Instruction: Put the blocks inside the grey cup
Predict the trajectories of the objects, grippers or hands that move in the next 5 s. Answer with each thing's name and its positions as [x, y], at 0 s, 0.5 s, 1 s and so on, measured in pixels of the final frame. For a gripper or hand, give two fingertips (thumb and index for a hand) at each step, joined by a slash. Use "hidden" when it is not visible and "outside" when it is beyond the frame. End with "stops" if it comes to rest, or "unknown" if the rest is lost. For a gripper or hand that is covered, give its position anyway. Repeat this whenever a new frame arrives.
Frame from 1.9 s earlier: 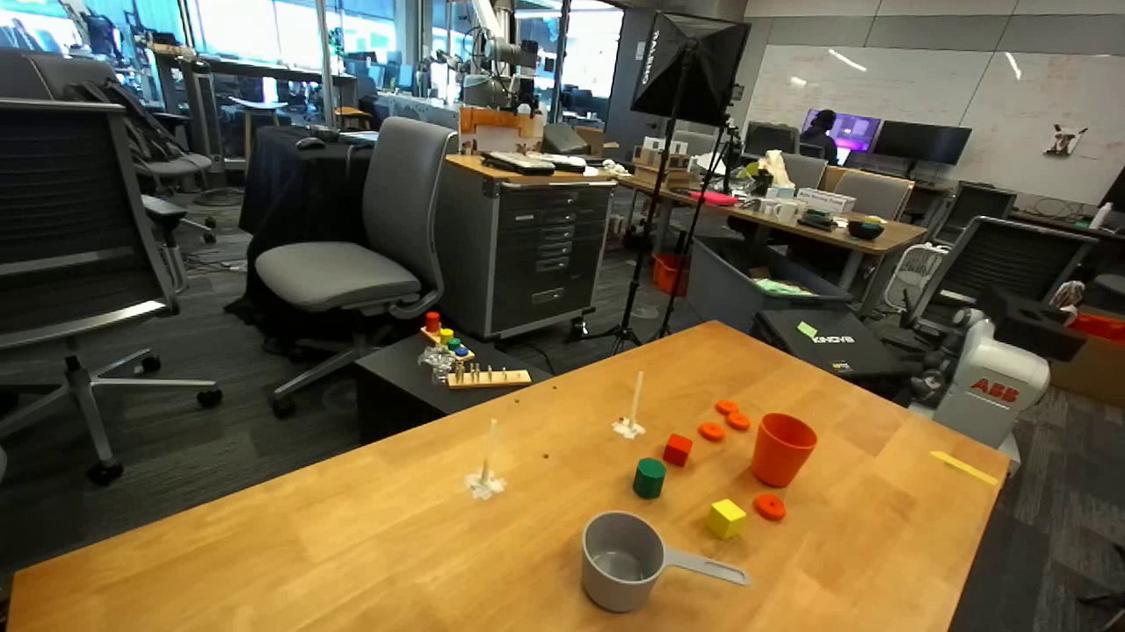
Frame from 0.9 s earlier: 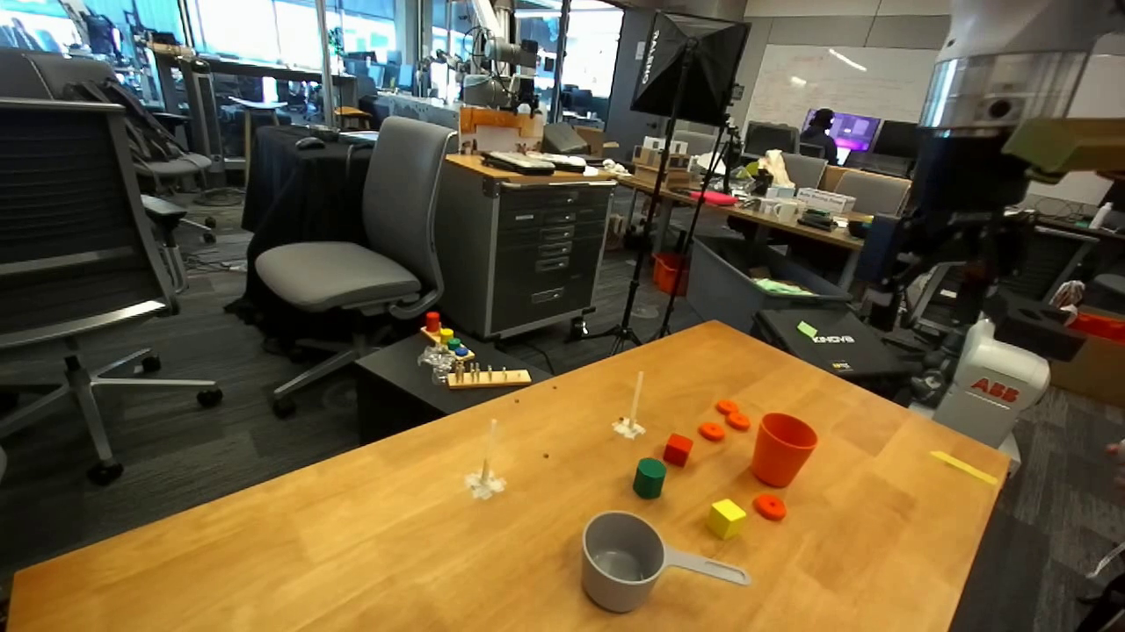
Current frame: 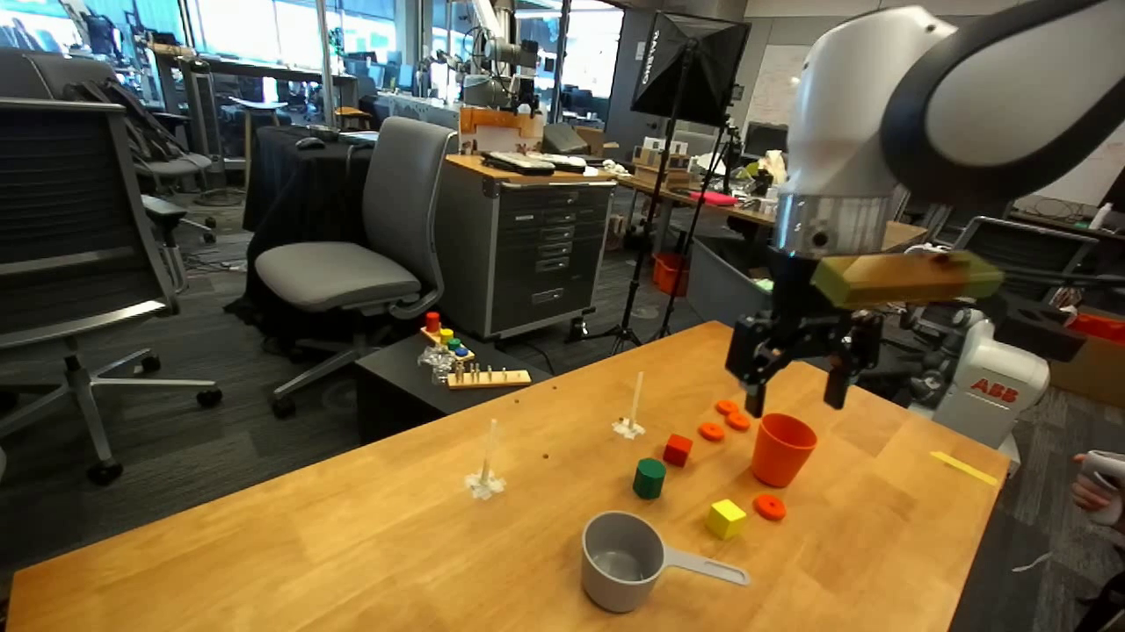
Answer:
green cylinder block: [649, 478] [649, 478] [649, 478] [649, 478] [649, 478] [649, 478] [649, 478] [645, 476] [624, 442] [626, 454] [638, 486]
operator's hand: [1078, 458]/[1074, 488] [1034, 461]/[1025, 487] [1042, 478]/[1027, 498] [1083, 454]/[1072, 474] [1111, 478]/[1103, 495] [1112, 495]/[1102, 512] [1103, 519]/[1089, 534] [1116, 495]/[1103, 509] outside outside outside
gripper: [829, 404]/[756, 413] [724, 457]/[656, 467] [666, 452]/[603, 459] [660, 469]/[595, 477] [671, 446]/[604, 455] [697, 458]/[631, 470] [694, 464]/[631, 473] [664, 489]/[626, 492] [644, 461]/[612, 462] [595, 436]/[555, 435] [620, 523]/[573, 526]

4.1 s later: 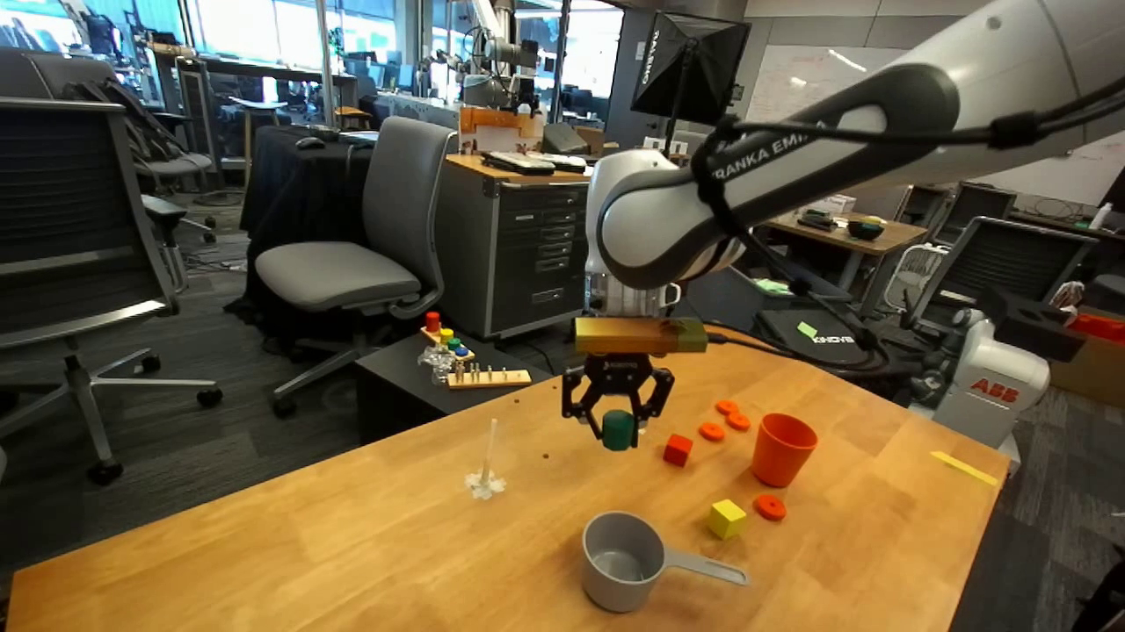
green cylinder block: [617, 430] [629, 462] [641, 495] [639, 525] [611, 551] [603, 558] stops
yellow cube block: [726, 518] [726, 518] [726, 518] [726, 518] [726, 518] [726, 518] [725, 517] [721, 514] [707, 500] stops
gripper: [633, 444]/[600, 444] [589, 459]/[545, 458] [639, 531]/[593, 534] [678, 529]/[621, 534] [703, 472]/[626, 485] [770, 450]/[699, 472] [812, 493]/[746, 524] [791, 489]/[730, 517] [750, 490]/[691, 518] [738, 487]/[679, 514] [745, 484]/[686, 510]

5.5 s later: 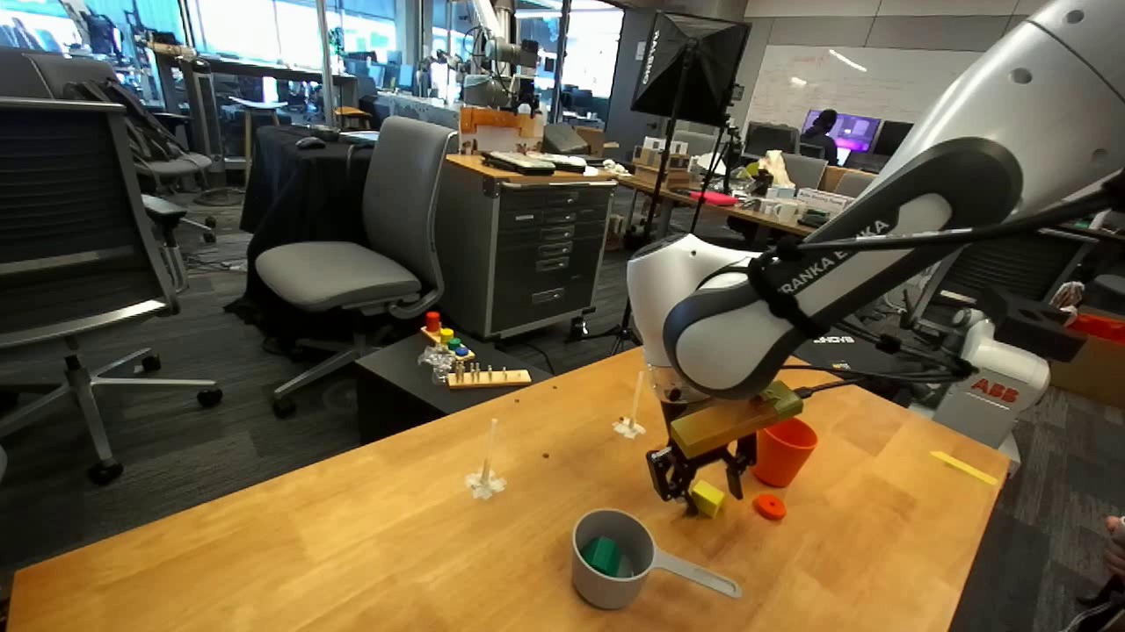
yellow cube block: [707, 499] [700, 495] [666, 468] [629, 467] [598, 535] stops
operator's hand: [1109, 521]/[1106, 548] outside outside outside outside outside [1120, 437]/[1113, 460] outside outside outside outside
gripper: [736, 495]/[695, 513] [721, 502]/[699, 512] [678, 476]/[653, 484] [647, 473]/[618, 480] [662, 521]/[609, 537] [693, 463]/[623, 482] [730, 396]/[665, 406] [717, 414]/[652, 415] [696, 431]/[633, 424] [696, 453]/[635, 439] [713, 442]/[654, 424]

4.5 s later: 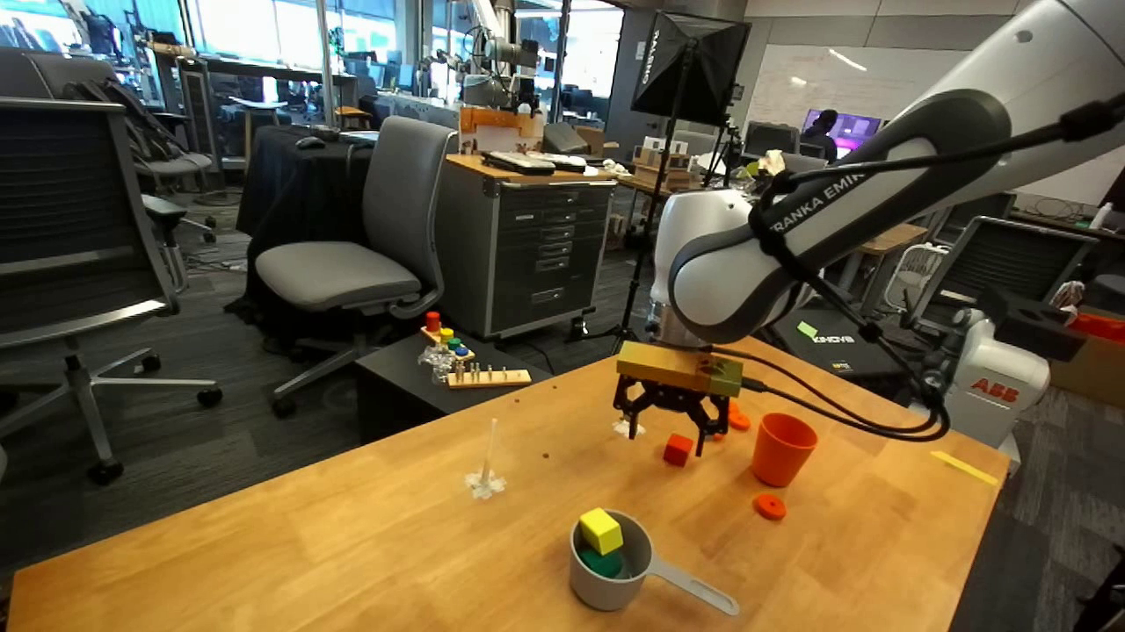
red cube block: [677, 449] [677, 449] [676, 449] [668, 446] [655, 448] [612, 442] [575, 446] [579, 486] [608, 534] [640, 549] [624, 562]
gripper: [697, 452]/[636, 438] [713, 442]/[655, 425] [706, 469]/[650, 452] [679, 463]/[655, 455] [671, 467]/[647, 460] [622, 465]/[596, 456] [579, 456]/[549, 446] [585, 520]/[550, 509] [623, 561]/[584, 551] [660, 578]/[621, 569] [690, 567]/[618, 553]

